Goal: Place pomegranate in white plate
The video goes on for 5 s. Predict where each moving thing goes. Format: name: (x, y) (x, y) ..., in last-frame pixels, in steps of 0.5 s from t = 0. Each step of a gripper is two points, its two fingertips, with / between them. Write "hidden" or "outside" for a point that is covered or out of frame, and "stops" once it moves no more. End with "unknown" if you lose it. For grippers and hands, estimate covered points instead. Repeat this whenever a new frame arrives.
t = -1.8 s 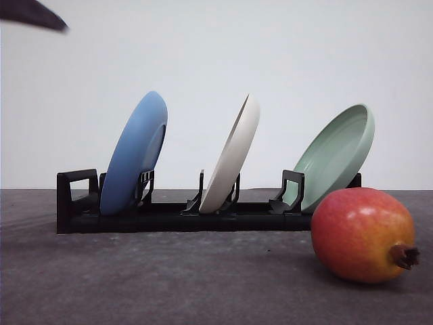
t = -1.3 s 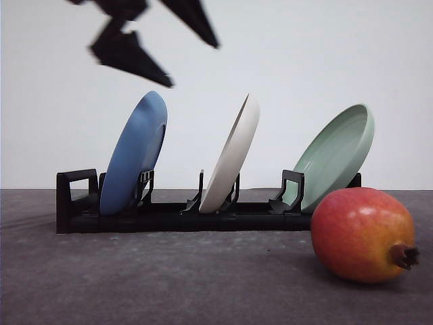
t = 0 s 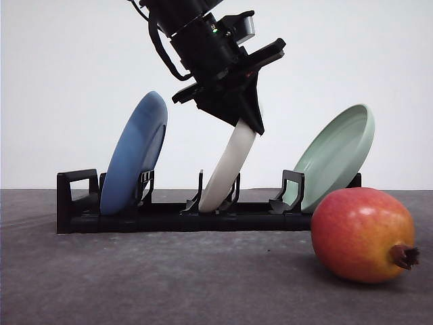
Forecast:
white plate: (232, 154) (239, 129) (213, 30) (150, 53) (109, 203) (112, 254) (118, 272) stops
red pomegranate: (363, 235) (363, 235) (363, 235) (363, 235) (363, 235) (363, 235) (363, 235) (363, 235) (363, 235) (367, 235) (331, 192)
robot's left gripper: (264, 132)/(264, 132) (274, 95)/(274, 95) outside outside (177, 207)/(177, 207) (186, 291)/(193, 304) (178, 203)/(232, 249) outside outside outside outside
robot's right gripper: outside outside outside outside outside outside outside outside/(405, 46) (326, 152)/(383, 174) (312, 236)/(373, 250) (322, 228)/(361, 237)

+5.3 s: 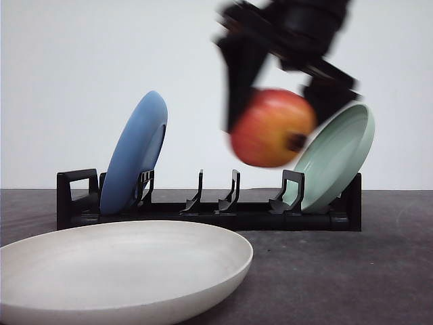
red pomegranate: (273, 127) (127, 199) (127, 213) (128, 228) (129, 234) stops
robot's right gripper: (232, 137)/(267, 151) (83, 201)/(133, 212) (67, 239)/(145, 249) (70, 164)/(148, 189) outside outside outside stops

